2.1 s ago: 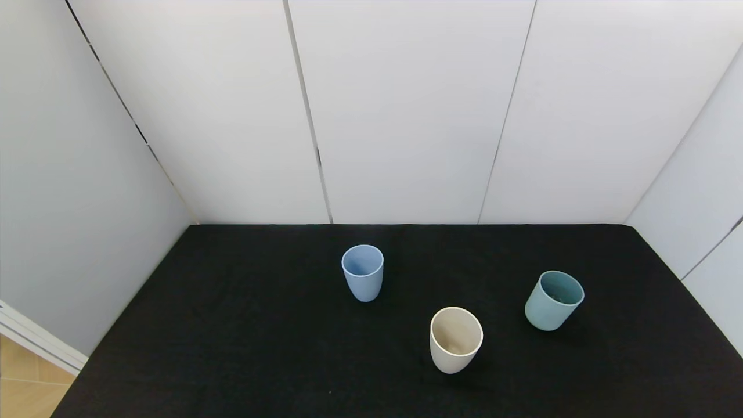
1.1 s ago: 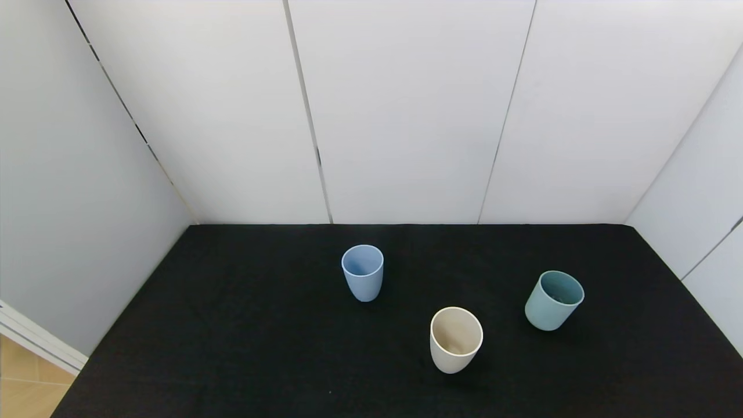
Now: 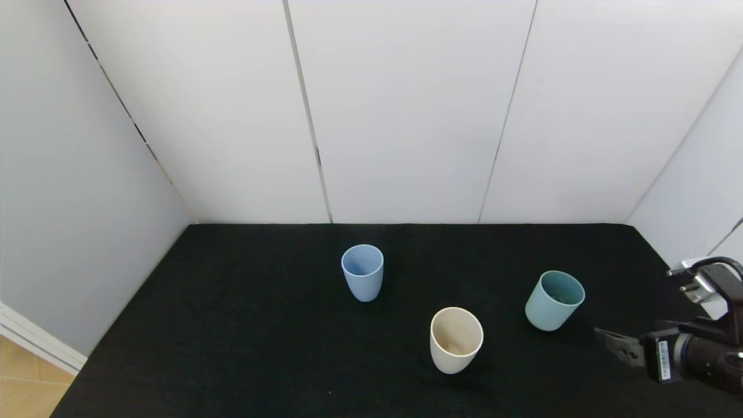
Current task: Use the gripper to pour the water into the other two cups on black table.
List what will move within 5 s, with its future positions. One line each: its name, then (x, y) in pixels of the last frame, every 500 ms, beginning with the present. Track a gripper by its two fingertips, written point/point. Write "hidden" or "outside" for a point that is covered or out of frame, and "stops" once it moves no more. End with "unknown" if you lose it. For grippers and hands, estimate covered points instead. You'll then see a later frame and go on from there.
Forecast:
teal cup: (554, 301) (554, 301) (554, 301) (554, 301) (555, 301) (557, 299) (549, 280) (524, 241) (500, 203) (462, 193) (429, 204)
robot's right gripper: (597, 331)/(655, 323) (560, 307)/(612, 299) (546, 315)/(596, 307) (532, 306)/(578, 299) (530, 301)/(575, 295) (538, 299)/(570, 296) (539, 291)/(571, 284) (527, 253)/(559, 241) (489, 199)/(523, 182) (441, 192)/(472, 169) (407, 215)/(431, 187)

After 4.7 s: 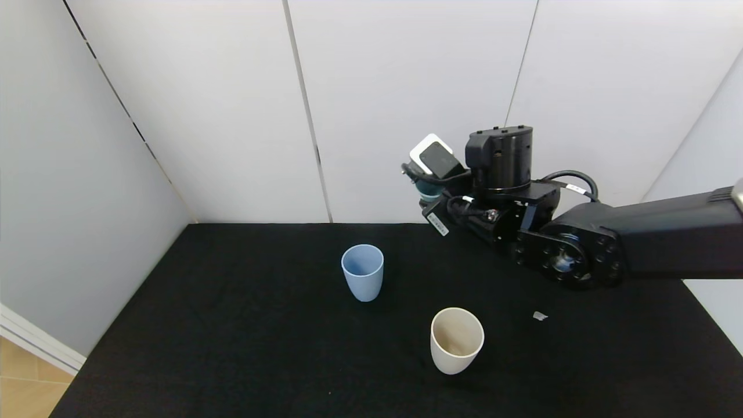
teal cup: (440, 199) (420, 209) (399, 220) (386, 226) (387, 222) (385, 223) (385, 221) (386, 222) (392, 226) (439, 222) (496, 241)
robot's right gripper: (424, 201)/(453, 176) (399, 224)/(419, 194) (391, 234)/(404, 203) (392, 234)/(400, 203) (394, 230)/(395, 198) (395, 229)/(393, 197) (392, 229)/(391, 197) (394, 227)/(394, 194) (397, 241)/(411, 209) (436, 238)/(455, 207) (493, 252)/(516, 218)

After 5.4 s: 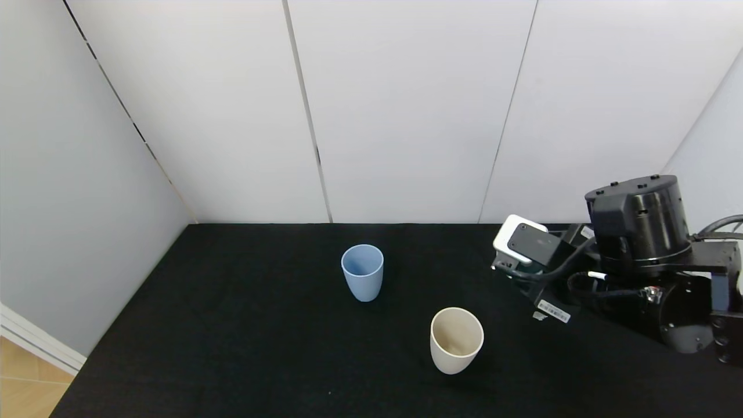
teal cup: (534, 274) (523, 297) (498, 295) (489, 294) (484, 286) (481, 286) (483, 287) (488, 292) (497, 297) (513, 297) (540, 289)
robot's right gripper: (520, 279)/(542, 241) (513, 300)/(532, 260) (500, 310)/(509, 269) (497, 310)/(495, 269) (493, 297)/(486, 258) (494, 295)/(483, 257) (495, 299)/(482, 260) (499, 301)/(486, 262) (503, 310)/(505, 268) (503, 298)/(529, 263) (527, 269)/(562, 247)

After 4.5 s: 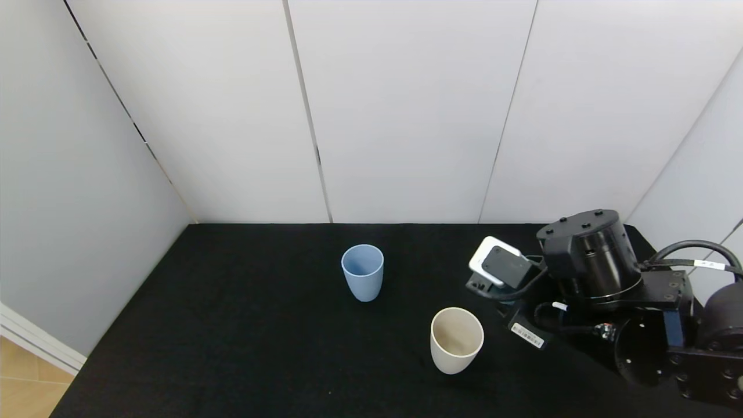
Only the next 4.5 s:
teal cup: (511, 297) (539, 290) (566, 282) (562, 286) (556, 295) (552, 299) stops
robot's right gripper: (502, 299)/(526, 264) (526, 270)/(560, 248) (548, 281)/(582, 268) (542, 288)/(575, 278) (536, 296)/(568, 287) (533, 299)/(564, 291) (527, 301)/(567, 290) (528, 274)/(575, 263) (568, 243)/(628, 233) (668, 262)/outside

